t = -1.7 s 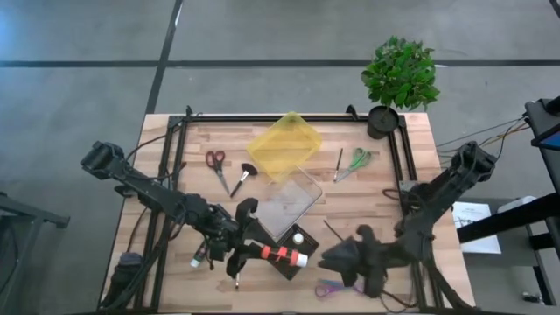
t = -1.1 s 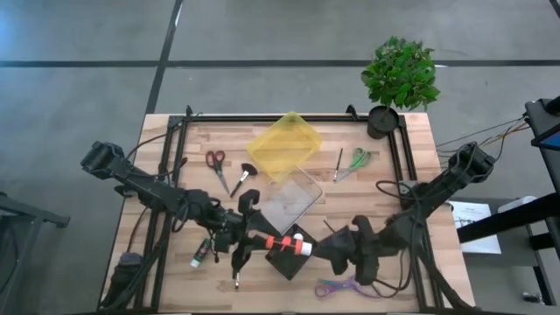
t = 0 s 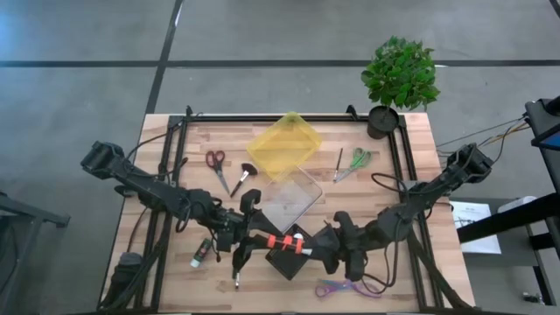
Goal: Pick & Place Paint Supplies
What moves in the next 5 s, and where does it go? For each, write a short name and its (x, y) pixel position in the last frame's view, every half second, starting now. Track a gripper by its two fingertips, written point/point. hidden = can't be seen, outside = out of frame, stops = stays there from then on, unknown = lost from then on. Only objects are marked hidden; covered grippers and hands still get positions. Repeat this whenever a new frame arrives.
red paint bottle: (290, 245) (291, 241) (293, 237) (295, 233) hidden hidden hidden hidden hidden hidden hidden
robot's left gripper: (281, 237)/(279, 247) (281, 237)/(279, 247) (283, 218)/(281, 245) (249, 184)/(259, 209) (245, 186)/(253, 209) (247, 198)/(251, 220) (248, 201)/(251, 222) stops
robot's right gripper: (299, 254)/(301, 246) (299, 252)/(300, 247) (299, 248)/(300, 243) (304, 241)/(304, 234) (306, 251)/(305, 243) (308, 257)/(308, 249) (307, 255)/(308, 247) (311, 251)/(312, 244) (308, 251)/(308, 244) (308, 246)/(308, 239) (307, 246)/(308, 239)

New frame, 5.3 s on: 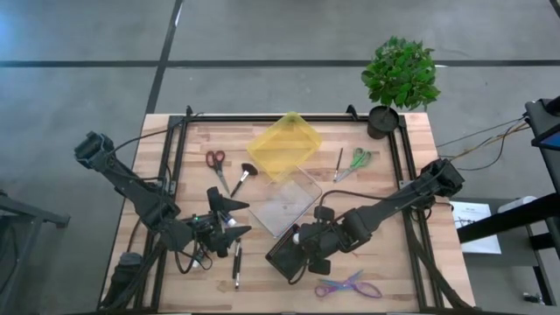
robot's left gripper: (250, 205)/(252, 227) (250, 205)/(252, 227) (250, 205)/(252, 227) (250, 205)/(251, 227) (250, 205)/(251, 227) (249, 205)/(251, 227) (242, 193)/(243, 214) (227, 199)/(224, 220) (223, 195)/(221, 214) (229, 199)/(225, 217) (226, 204)/(225, 216)
robot's right gripper: (307, 246)/(308, 239) (307, 248)/(308, 241) (307, 248)/(308, 242) (307, 249)/(308, 243) (307, 253)/(308, 239) (306, 249)/(308, 234) (319, 251)/(320, 234) (320, 254)/(321, 237) stops

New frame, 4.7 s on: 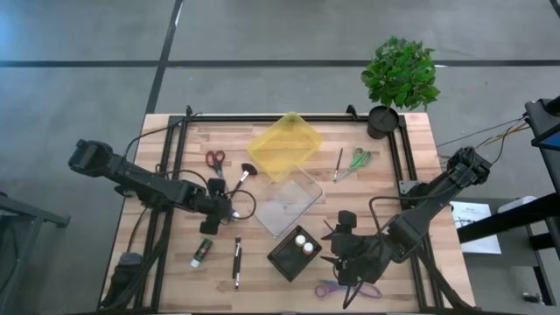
blue paint bottle: (226, 211) (226, 210) (227, 210) (227, 210) (230, 215) (233, 231) (236, 235) (240, 240) (243, 243) stops
robot's left gripper: (227, 200)/(225, 215) (227, 205)/(226, 215) (227, 206)/(226, 218) (227, 208)/(227, 219) (233, 214)/(232, 223) (238, 235)/(233, 245) (251, 240)/(245, 250) stops
robot's right gripper: (321, 256)/(322, 240) (321, 257)/(321, 240) (322, 258)/(322, 242) (322, 259)/(322, 242) (319, 262)/(318, 245) (312, 270)/(309, 252) (295, 262)/(292, 246) (265, 259)/(260, 244) (254, 259)/(249, 245) (253, 257)/(248, 243) (251, 252)/(249, 245)

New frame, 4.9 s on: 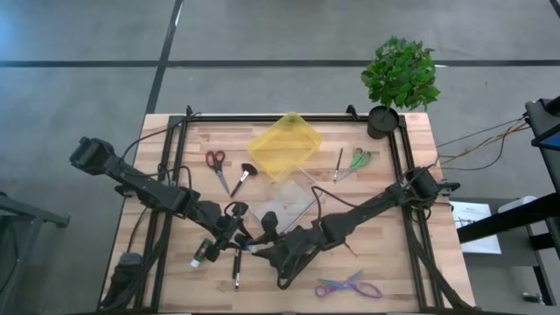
blue paint bottle: (243, 243) (245, 244) (247, 244) (249, 245) (261, 255) (276, 263) hidden hidden hidden hidden hidden
robot's left gripper: (252, 240)/(246, 250) (254, 238)/(248, 248) (255, 240)/(248, 250) (255, 241)/(248, 251) (255, 236)/(244, 253) (256, 224)/(244, 246) (243, 204)/(235, 228) stops
robot's right gripper: (251, 251)/(249, 245) (254, 254)/(253, 247) (259, 256)/(258, 249) (256, 257)/(255, 249) (260, 260)/(259, 252) (285, 280)/(283, 271) (285, 262)/(284, 254) stops

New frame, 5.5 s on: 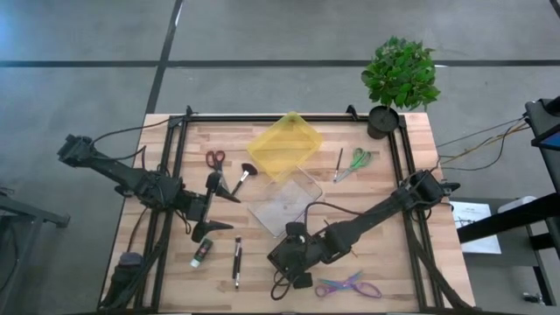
robot's left gripper: (241, 203)/(234, 227) (241, 203)/(234, 227) (240, 203)/(233, 227) (222, 221)/(214, 242) (208, 230)/(196, 249) (206, 228)/(190, 243) (197, 232)/(189, 253) (200, 240)/(202, 262) (201, 230)/(197, 252) (213, 233)/(200, 250) (216, 237)/(204, 254)
robot's right gripper: (282, 261)/(281, 254) (281, 259)/(280, 243) (288, 265)/(287, 247) (301, 277)/(300, 258) (303, 280)/(302, 261) (308, 284)/(306, 264) (312, 290)/(310, 270) (313, 291)/(310, 271) (314, 293)/(311, 272) stops

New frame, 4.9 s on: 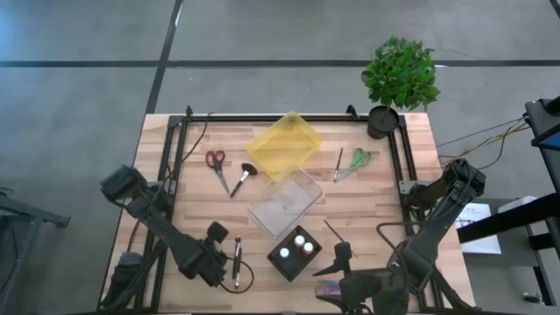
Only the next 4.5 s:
green paint bottle: hidden hidden hidden hidden (225, 258) (226, 260) (233, 261) (237, 260) (240, 259) (242, 259)
thick black paintbrush: (236, 257) (236, 257) (236, 257) (241, 257) (245, 257) (249, 257) stops
thin black paintbrush: (238, 268) (238, 268) (238, 268) (244, 267) (251, 266) (260, 265) stops
robot's left gripper: (217, 237)/(204, 254) (216, 234)/(206, 253) (215, 240)/(210, 252) (216, 242)/(212, 251) (220, 244)/(217, 253) (220, 247)/(216, 256) (231, 252)/(227, 261) (231, 251)/(227, 260) (237, 248)/(233, 257) (238, 248)/(234, 258)
robot's right gripper: (316, 295)/(313, 275) (316, 295)/(313, 275) (317, 296)/(314, 276) (317, 296)/(314, 276) (317, 295)/(314, 275) (318, 294)/(314, 274) (304, 286)/(300, 269) (274, 278)/(269, 263) (260, 279)/(254, 265) (254, 270)/(248, 256)

